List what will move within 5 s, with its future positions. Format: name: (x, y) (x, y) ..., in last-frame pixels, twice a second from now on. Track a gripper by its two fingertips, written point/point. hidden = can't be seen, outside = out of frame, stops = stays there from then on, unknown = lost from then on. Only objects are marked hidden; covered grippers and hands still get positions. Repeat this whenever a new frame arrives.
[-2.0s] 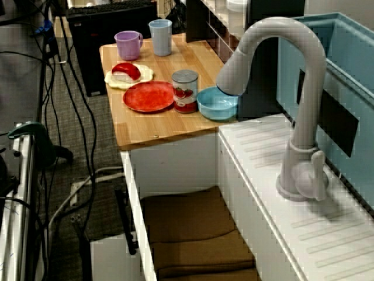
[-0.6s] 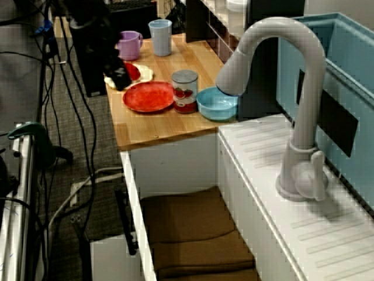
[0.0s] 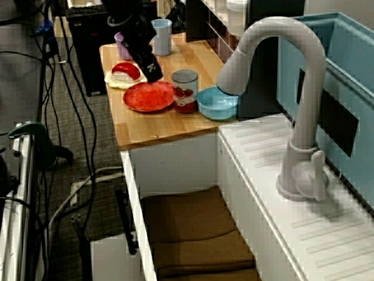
black robot gripper: (155, 80)/(142, 69) (162, 66)/(147, 56) (172, 68)/(157, 58) (183, 72)/(166, 62) (191, 80)/(173, 69) (195, 81)/(177, 71) (194, 78)/(176, 68) (195, 77)/(177, 67) (198, 78)/(179, 68) stops

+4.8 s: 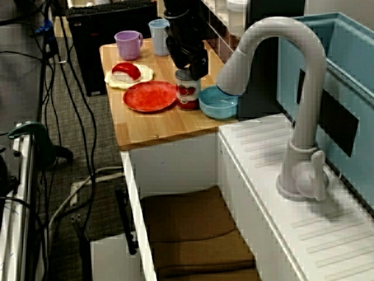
black robot gripper: (200, 78)/(181, 68) (196, 77)/(182, 68) (192, 75)/(183, 69) (187, 73)/(179, 67) (181, 60)/(168, 54) (177, 49)/(161, 40) (182, 53)/(174, 48) (185, 53)/(181, 49) (185, 57)/(181, 53) (182, 66)/(179, 62) (177, 76)/(174, 71)

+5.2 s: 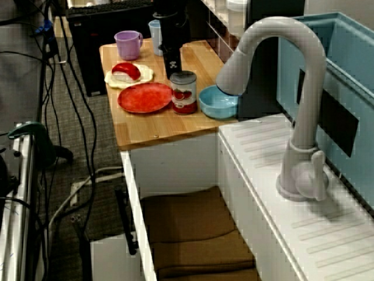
tomato can: (183, 93) (183, 93) (183, 93) (183, 93) (183, 93) (184, 95) (183, 98) stops
black robot gripper: (174, 78)/(172, 74) (177, 74)/(174, 70) (179, 70)/(176, 67) (183, 68)/(179, 66) (185, 74)/(180, 71) (182, 84)/(177, 82) (176, 92)/(171, 90) (173, 91)/(170, 88) (168, 85)/(170, 79) (163, 79)/(171, 70) (156, 74)/(170, 65)

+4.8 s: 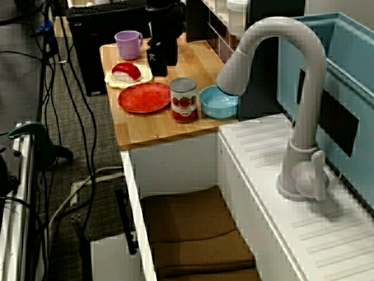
red and white toy sushi: (126, 73) (126, 73) (126, 73) (126, 73) (126, 73) (126, 73) (126, 73) (126, 73) (125, 73) (125, 73) (124, 62)
black robot gripper: (160, 76)/(171, 65) (151, 73)/(167, 65) (141, 75)/(160, 67) (132, 75)/(150, 67) (126, 75)/(144, 66) (118, 73)/(137, 64) (115, 73)/(133, 63) (116, 74)/(131, 64) (117, 75)/(130, 65) (118, 75)/(129, 65) (116, 64)/(128, 55)

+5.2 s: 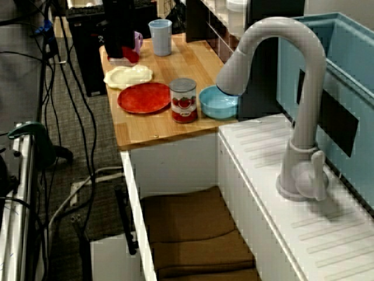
red and white toy sushi: (124, 56) (129, 53) (139, 64) (143, 69) (142, 71) (144, 76) (146, 83) (144, 92) stops
black robot gripper: (115, 58)/(127, 49) (120, 54)/(132, 46) (131, 66)/(142, 57) (136, 71)/(147, 61) (135, 73)/(146, 62) (137, 78)/(147, 67) (140, 86)/(150, 74) (136, 85)/(148, 71) (131, 78)/(140, 64) (126, 69)/(133, 56) (123, 58)/(127, 46)

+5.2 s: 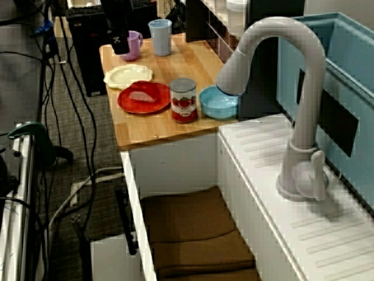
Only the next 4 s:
black robot gripper: (122, 53)/(125, 42) (120, 44)/(121, 33) (121, 43)/(121, 32) (122, 41)/(119, 31) (121, 40)/(119, 30) (122, 38)/(120, 29) (123, 41)/(120, 32) (127, 42)/(124, 33) (131, 46)/(128, 36)

